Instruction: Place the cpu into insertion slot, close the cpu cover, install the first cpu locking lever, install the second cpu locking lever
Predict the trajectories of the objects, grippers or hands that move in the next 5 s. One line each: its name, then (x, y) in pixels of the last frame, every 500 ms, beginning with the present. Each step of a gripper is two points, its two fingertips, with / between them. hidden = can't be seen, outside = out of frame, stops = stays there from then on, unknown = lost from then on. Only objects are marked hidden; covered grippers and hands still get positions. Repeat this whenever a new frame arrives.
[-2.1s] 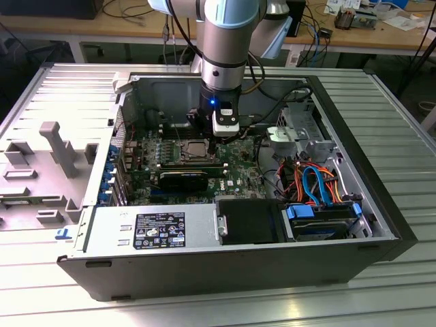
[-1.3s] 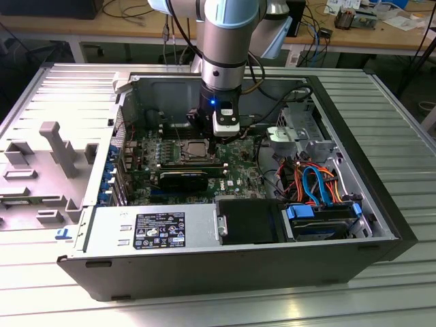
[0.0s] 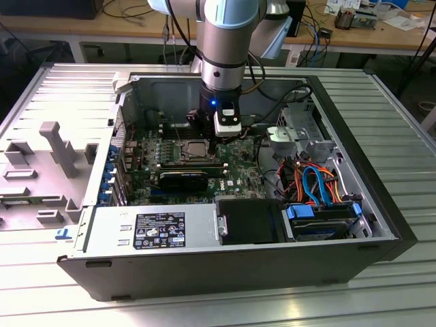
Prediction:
gripper: (213, 151)/(213, 151) (213, 151)/(213, 151) (213, 151)/(213, 151) (213, 151)/(213, 151) (213, 149)/(212, 149) (213, 149)/(212, 149) (213, 149)/(212, 149) (213, 146)/(212, 146) (213, 144)/(212, 143) stops

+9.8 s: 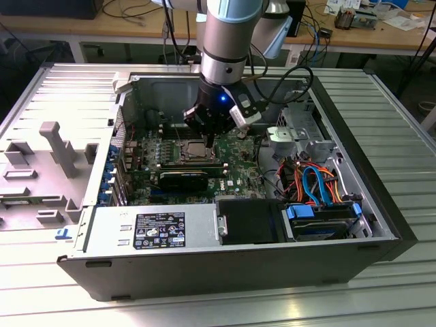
gripper: (209, 144)/(208, 144) (207, 144)/(207, 144) (206, 144)/(205, 144) (202, 144)/(202, 144) (197, 144)/(197, 144) (193, 144)/(193, 144) (190, 143)/(190, 143) (187, 141)/(187, 141) (183, 140)/(182, 140) (178, 139)/(178, 139) (175, 138)/(174, 138)

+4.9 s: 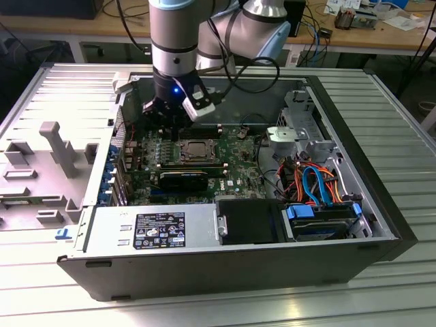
gripper: (175, 139)/(175, 139) (172, 137)/(171, 137) (171, 134)/(170, 134) (170, 130)/(169, 130) (169, 126)/(169, 126) (169, 124)/(168, 124) (169, 122)/(168, 122) (170, 122)/(169, 122) (172, 122)/(172, 122) (175, 122)/(175, 122) (178, 122)/(177, 122)

